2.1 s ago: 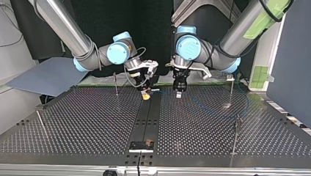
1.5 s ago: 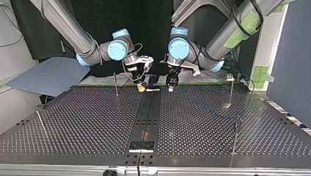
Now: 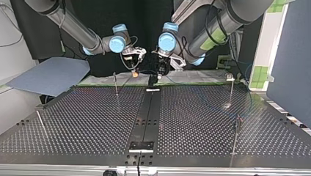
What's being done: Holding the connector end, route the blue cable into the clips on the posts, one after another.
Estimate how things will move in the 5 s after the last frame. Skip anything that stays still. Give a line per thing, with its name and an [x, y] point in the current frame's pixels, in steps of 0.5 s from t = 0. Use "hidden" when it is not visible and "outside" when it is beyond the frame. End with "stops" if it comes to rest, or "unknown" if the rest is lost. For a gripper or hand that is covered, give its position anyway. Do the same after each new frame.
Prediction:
blue cable with connector: [211, 108] [209, 104] [206, 104] [202, 97] [198, 89] [194, 93] [190, 94] [188, 90] [186, 88] stops
robot's left gripper: [158, 76] [156, 70] [153, 63] [150, 57] [146, 53] [138, 55] [132, 60] [131, 60] [126, 62] stops
robot's right gripper: [136, 72] [134, 69] [130, 66] [125, 61] [117, 61] [111, 61] [106, 62] [102, 65] [98, 66] stops

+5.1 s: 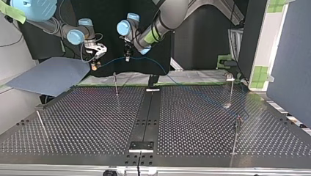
blue cable with connector: [184, 88] [184, 88] [184, 95] [183, 94] [182, 93] [182, 91] [182, 91] [182, 94] [182, 95] stops
robot's left gripper: [127, 59] [123, 62] [121, 70] [122, 71] [120, 70] [120, 69] [120, 71] [123, 75] [123, 77] stops
robot's right gripper: [96, 66] [97, 66] [97, 67] [92, 69] [91, 71] [89, 73] [90, 74] [92, 76] stops

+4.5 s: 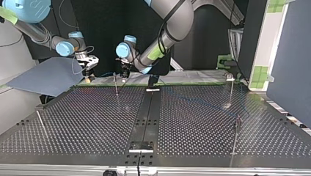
robot's left gripper: [123, 80] [123, 79] [123, 83] [125, 84] [127, 86] [127, 86] [116, 75] [119, 76] [119, 77] [121, 79] [123, 81]
robot's right gripper: [91, 79] [91, 79] [91, 79] [87, 80] [85, 82] [83, 83] [87, 82] [89, 78] [90, 78] [89, 81] [89, 83]

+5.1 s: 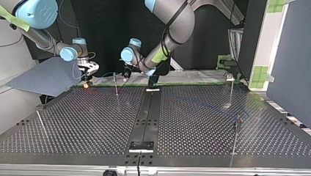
robot's left gripper: [124, 79] [127, 82] [120, 80] [123, 82] [121, 86] [125, 88] [127, 87] [124, 85] [124, 79] [123, 80] [125, 70]
robot's right gripper: [89, 84] [88, 85] [87, 87] [88, 87] [86, 89] stops

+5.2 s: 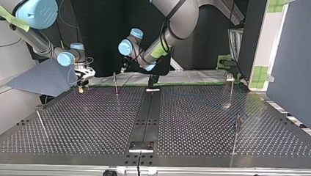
robot's left gripper: [123, 69] [119, 70] [119, 70] [118, 70] [118, 70] [118, 73] [115, 73] [117, 71] [120, 68] [125, 64] [129, 58]

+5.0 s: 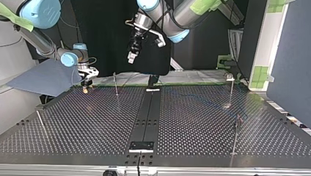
robot's left gripper: [129, 58] [137, 51] [146, 45] [155, 39] [165, 34] [168, 40] [174, 46] stops
robot's right gripper: [88, 89] [88, 89] [88, 89] [88, 89] [88, 90] [82, 95] [81, 98] stops

